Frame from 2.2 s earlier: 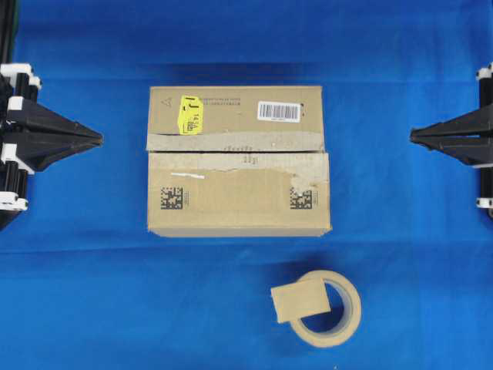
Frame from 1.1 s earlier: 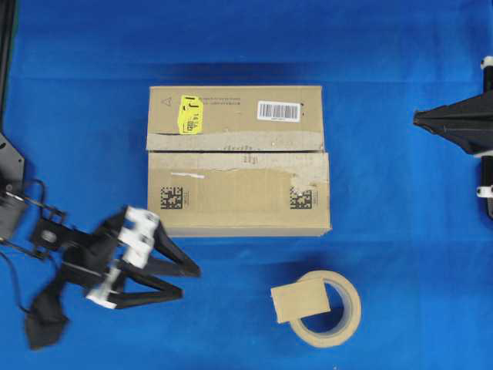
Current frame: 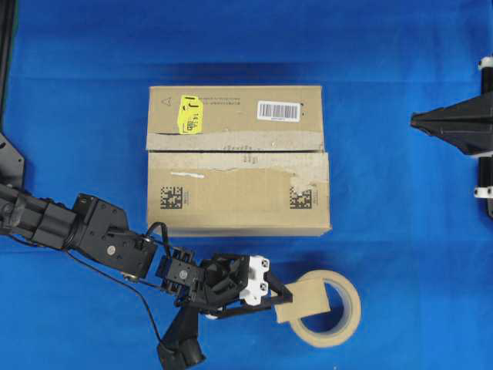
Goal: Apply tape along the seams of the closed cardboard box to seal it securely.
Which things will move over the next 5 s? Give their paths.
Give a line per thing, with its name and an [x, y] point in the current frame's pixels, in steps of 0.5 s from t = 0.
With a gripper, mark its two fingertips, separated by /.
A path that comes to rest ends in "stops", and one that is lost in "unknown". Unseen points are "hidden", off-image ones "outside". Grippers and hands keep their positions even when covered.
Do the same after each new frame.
beige tape strip: [300, 300] [300, 300] [294, 285] [286, 254] [280, 187] [263, 160] [257, 156] [250, 152] [248, 151] stops
robot's left gripper: [294, 305]/[269, 314] [283, 314]/[278, 316] [278, 309]/[275, 310] [273, 267]/[271, 267] [269, 193]/[267, 195] [252, 166]/[250, 167] [245, 163]/[243, 164] [234, 166]/[232, 167] [230, 166]/[228, 167] stops
robot's right gripper: [427, 132]/[426, 114] [425, 133]/[424, 115] [425, 133]/[424, 115] [433, 130]/[431, 112] [444, 125]/[443, 105] [430, 130]/[429, 110] [422, 132]/[421, 113] [405, 136]/[404, 117] [356, 158]/[353, 102] [297, 156]/[297, 103] [265, 163]/[266, 117]

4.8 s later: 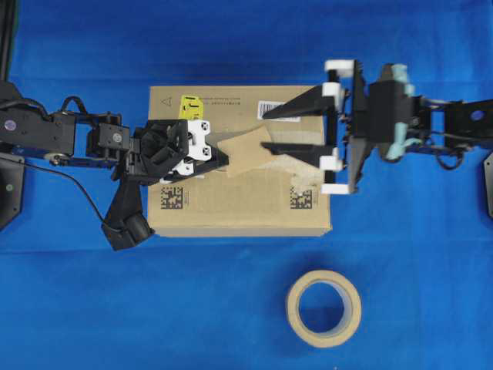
robot's left gripper: [229, 167]/[227, 168] [226, 170]/[224, 171] [226, 169]/[224, 170] [228, 156]/[221, 160] [235, 145]/[214, 156] [232, 147]/[209, 158] [228, 141]/[206, 153] [210, 134]/[200, 163] [232, 148]/[232, 151] [253, 148]/[253, 151] [231, 144]/[232, 147]
robot's right gripper: [273, 156]/[274, 108] [260, 168]/[262, 125] [260, 169]/[263, 127] [260, 168]/[263, 127] [260, 167]/[264, 126] [262, 167]/[267, 127] [262, 166]/[267, 126] [261, 156]/[266, 112] [254, 127]/[256, 112] [237, 141]/[239, 127] [241, 152]/[243, 140]

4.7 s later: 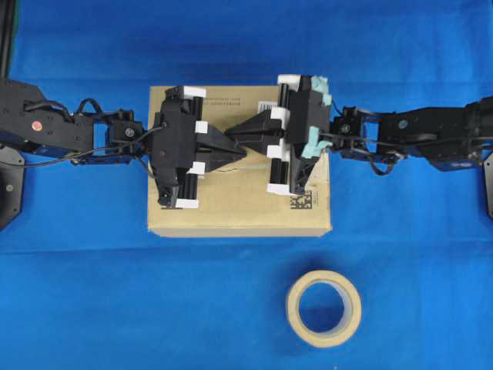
robot's left gripper: [248, 150]/[248, 153] [224, 142]/[224, 145] [208, 141]/[209, 144] [236, 149]/[236, 152] [250, 158]/[250, 161] [222, 169]/[222, 171] [208, 170]/[208, 172] [213, 166]/[213, 169] [162, 156]/[162, 159] [103, 159]/[103, 162] [90, 163]/[89, 166]
robot's right gripper: [233, 145]/[235, 132] [253, 154]/[255, 141] [280, 153]/[283, 141] [262, 142]/[264, 128] [239, 151]/[241, 138] [252, 165]/[255, 153] [277, 174]/[280, 163] [287, 165]/[288, 151] [358, 152]/[358, 136] [399, 162]/[398, 148] [401, 165]/[399, 151]

